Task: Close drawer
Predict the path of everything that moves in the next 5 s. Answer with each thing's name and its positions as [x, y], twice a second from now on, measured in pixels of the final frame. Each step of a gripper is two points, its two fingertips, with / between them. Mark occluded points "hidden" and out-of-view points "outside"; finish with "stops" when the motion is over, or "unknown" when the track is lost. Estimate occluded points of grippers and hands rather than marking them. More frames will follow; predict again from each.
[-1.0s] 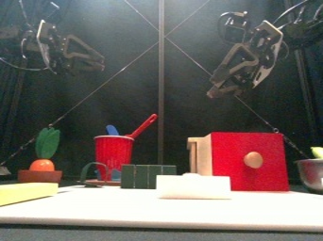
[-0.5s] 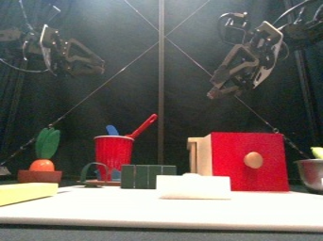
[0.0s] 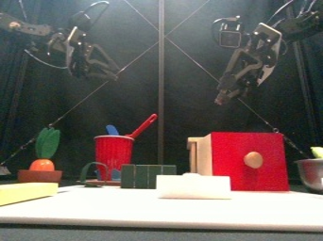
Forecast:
red wooden drawer with round knob: [240, 161] [240, 161] [240, 161] [240, 161] [240, 161] [240, 161] [240, 161] [240, 162] [239, 162] [234, 162] [228, 163]
left gripper: [120, 70]/[117, 79] [155, 86]/[151, 91] [187, 107]/[183, 110] [201, 128]/[197, 129] [198, 140]/[194, 141] [198, 144]/[194, 145] [195, 146]/[191, 147] [191, 147]/[186, 149] stops
right gripper: [216, 102]/[220, 104] [231, 101]/[236, 103] [252, 101]/[258, 103] [271, 104]/[278, 106] [278, 121]/[283, 122] [274, 144]/[280, 144] [263, 155]/[268, 154] [247, 159]/[251, 158] [239, 163]/[243, 162] [228, 165]/[232, 164] [219, 165]/[223, 164]

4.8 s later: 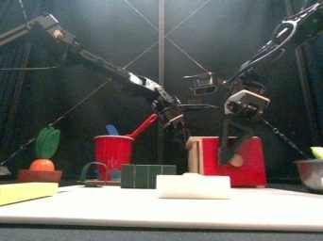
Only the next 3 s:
left gripper: [191, 147]/[186, 149] [190, 147]/[185, 149] [191, 140]/[187, 141] [182, 125]/[178, 128] [166, 101]/[162, 104] [141, 78]/[137, 82] [124, 65]/[120, 69]
right gripper: [221, 165]/[225, 164] [217, 166]/[221, 165] [208, 149]/[212, 149] [208, 91]/[212, 94] [213, 93]/[217, 96] [212, 95]/[216, 98] [211, 96]/[215, 99]

